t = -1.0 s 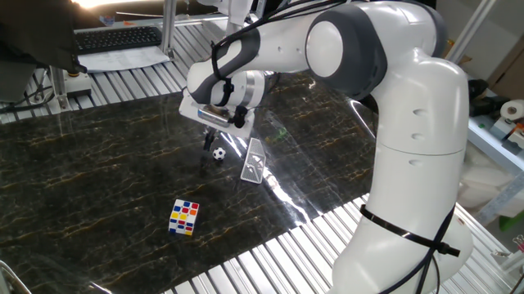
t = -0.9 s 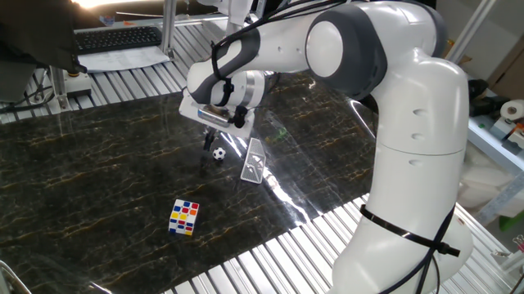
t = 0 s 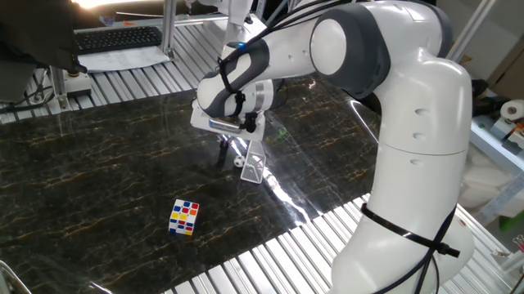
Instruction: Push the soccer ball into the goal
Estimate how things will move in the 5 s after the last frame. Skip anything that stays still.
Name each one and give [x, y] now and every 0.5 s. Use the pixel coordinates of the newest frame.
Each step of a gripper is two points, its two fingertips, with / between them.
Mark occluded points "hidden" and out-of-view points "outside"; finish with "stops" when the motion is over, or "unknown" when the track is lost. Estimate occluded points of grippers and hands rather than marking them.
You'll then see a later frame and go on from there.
small black and white soccer ball: [240, 162] [248, 163] [255, 165] stops
gripper: [222, 157]/[222, 157] [216, 150]/[216, 150] [210, 144]/[210, 144] [208, 140]/[208, 140] [207, 137]/[207, 137] [205, 124]/[205, 124] [206, 121]/[206, 121] [213, 112]/[213, 112] [222, 108]/[222, 108] [219, 111]/[219, 111] [224, 109]/[224, 109]

